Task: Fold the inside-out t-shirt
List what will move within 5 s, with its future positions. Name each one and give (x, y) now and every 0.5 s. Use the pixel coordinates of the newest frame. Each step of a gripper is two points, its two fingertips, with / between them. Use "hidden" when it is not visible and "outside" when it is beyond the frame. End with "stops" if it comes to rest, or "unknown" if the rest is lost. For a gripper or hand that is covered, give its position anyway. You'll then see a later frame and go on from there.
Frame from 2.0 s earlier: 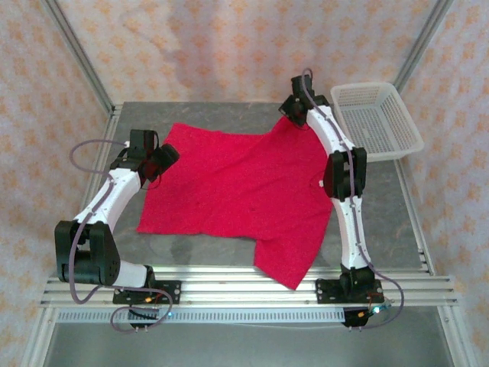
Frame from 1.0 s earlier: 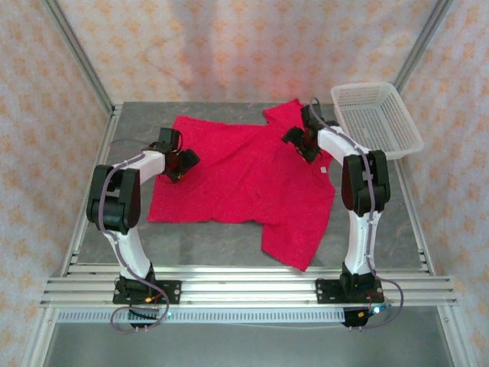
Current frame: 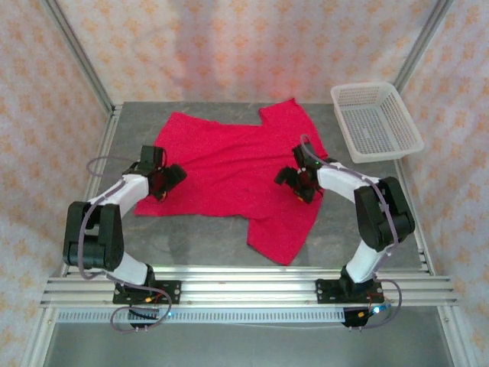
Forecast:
red t-shirt: (241, 172) (242, 168) (244, 168) (244, 168) (244, 168) (244, 168) (244, 167) (244, 166) (244, 166) (244, 166) (243, 147)
robot's left gripper: (166, 189)/(181, 176) (161, 196)/(177, 181) (148, 191)/(164, 177) (142, 219)/(152, 207) (149, 217)/(149, 216) (147, 211)/(147, 211) (146, 209)/(146, 209) (147, 209)/(147, 209) (147, 209)/(147, 209) (147, 208)/(147, 208) (129, 149)/(129, 149)
robot's right gripper: (279, 183)/(298, 195) (290, 171)/(309, 184) (296, 171)/(318, 183) (297, 204)/(318, 214) (293, 216)/(312, 224) (291, 243)/(304, 248) (283, 216)/(283, 216) (278, 205)/(293, 207) (270, 210)/(285, 213) (279, 212)/(279, 212) (316, 133)/(316, 133)

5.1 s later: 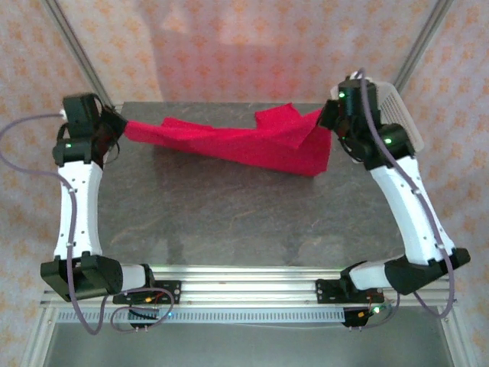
red t-shirt: (243, 141) (228, 122) (233, 175) (238, 181) (242, 186) (247, 192) (247, 192) (247, 192) (247, 188) (248, 183) (249, 177)
robot's left gripper: (118, 122)/(118, 122) (76, 89)/(76, 88) (63, 80)/(63, 80) (149, 111)/(149, 111) (159, 139)/(173, 127) (171, 178)/(184, 167) (171, 181)/(184, 171) (171, 177)/(183, 167) (173, 172)/(184, 161) (174, 166)/(186, 156) (172, 149)/(183, 138)
robot's right gripper: (332, 109)/(332, 109) (403, 87)/(403, 87) (439, 80)/(439, 80) (333, 75)/(334, 75) (300, 120)/(317, 129) (288, 135)/(299, 142) (289, 134)/(293, 137) (282, 106)/(282, 106) (278, 127)/(288, 139) (291, 143)/(303, 153) (290, 116)/(302, 127)

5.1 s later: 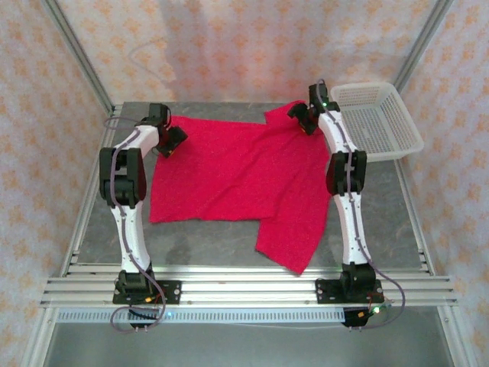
red t-shirt: (249, 176) (249, 176) (249, 176) (249, 176) (249, 176) (249, 176) (247, 175) (244, 173) (242, 171) (243, 165) (243, 162)
robot's left gripper: (172, 150)/(183, 139) (145, 166)/(158, 153) (147, 222)/(158, 210) (152, 218)/(152, 218) (152, 217)/(152, 217) (152, 216)/(152, 216) (149, 211)/(149, 211) (142, 209)/(142, 209) (151, 188)/(151, 188) (153, 173)/(153, 172) (153, 167)/(153, 167)
robot's right gripper: (290, 116)/(301, 128) (290, 134)/(307, 144) (309, 208)/(326, 215) (302, 242)/(314, 246) (293, 256)/(305, 260) (294, 263)/(306, 267) (301, 254)/(301, 254) (328, 229)/(328, 229) (310, 184)/(310, 184) (311, 157)/(311, 157) (307, 141)/(307, 141)

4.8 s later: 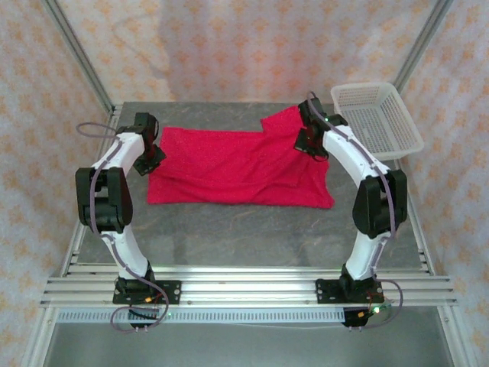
red t-shirt: (243, 163) (243, 161) (243, 161) (243, 161) (243, 160) (243, 159) (242, 160) (239, 163) (238, 168) (240, 173) (240, 174)
robot's left gripper: (151, 168)/(152, 168) (153, 168)/(157, 166) (147, 179)/(161, 170) (157, 201)/(170, 192) (157, 200)/(170, 191) (156, 201)/(169, 192) (153, 199)/(166, 189) (144, 199)/(151, 187) (138, 203)/(148, 191) (147, 134)/(159, 125) (162, 135)/(174, 127)
robot's right gripper: (309, 149)/(309, 149) (303, 137)/(305, 138) (294, 158)/(305, 162) (287, 167)/(291, 170) (286, 162)/(286, 162) (264, 128)/(270, 132) (278, 151)/(290, 157) (292, 184)/(303, 191) (301, 201)/(313, 208) (301, 121)/(314, 128) (297, 119)/(311, 126)

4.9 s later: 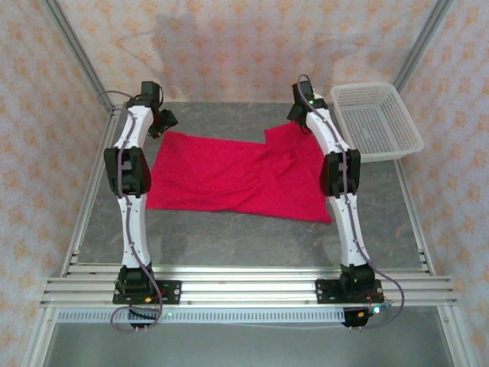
red t-shirt: (240, 174) (240, 174) (240, 174) (240, 173) (239, 178) (238, 184) (236, 188) stops
robot's left gripper: (160, 133)/(172, 125) (166, 140)/(175, 134) (171, 138)/(172, 137) (167, 131)/(167, 131) (161, 146)/(161, 146) (155, 162)/(155, 162) (149, 165)/(149, 165) (143, 182)/(155, 174) (150, 166)/(163, 159) stops
robot's right gripper: (296, 116)/(309, 123) (301, 123)/(313, 131) (301, 122)/(301, 122) (298, 109)/(298, 109) (299, 136)/(299, 136) (315, 161)/(315, 161) (322, 176)/(322, 176) (316, 193)/(325, 198) (279, 167)/(293, 170) (278, 173)/(282, 174) (274, 188)/(275, 188)

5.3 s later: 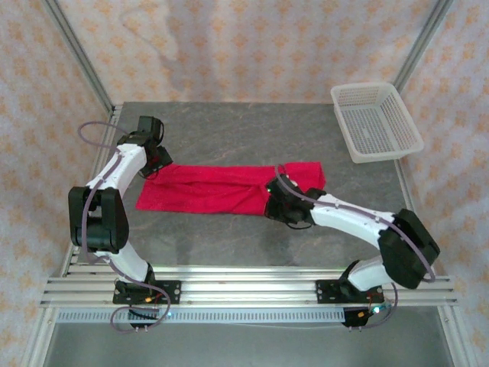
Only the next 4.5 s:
robot's left gripper: (151, 169)/(163, 162) (155, 171)/(167, 164) (156, 173)/(169, 166) (156, 169)/(169, 162) (157, 168)/(169, 161) (159, 165)/(172, 158) (163, 175)/(174, 167) (142, 173)/(156, 162) (146, 173)/(151, 170) (145, 145)/(145, 145)
robot's right gripper: (270, 210)/(276, 212) (280, 166)/(289, 168) (280, 205)/(289, 207) (286, 195)/(297, 199) (291, 187)/(303, 190) (293, 196)/(307, 200) (290, 174)/(302, 180) (283, 160)/(296, 166) (270, 156)/(284, 161) (273, 165)/(286, 170)

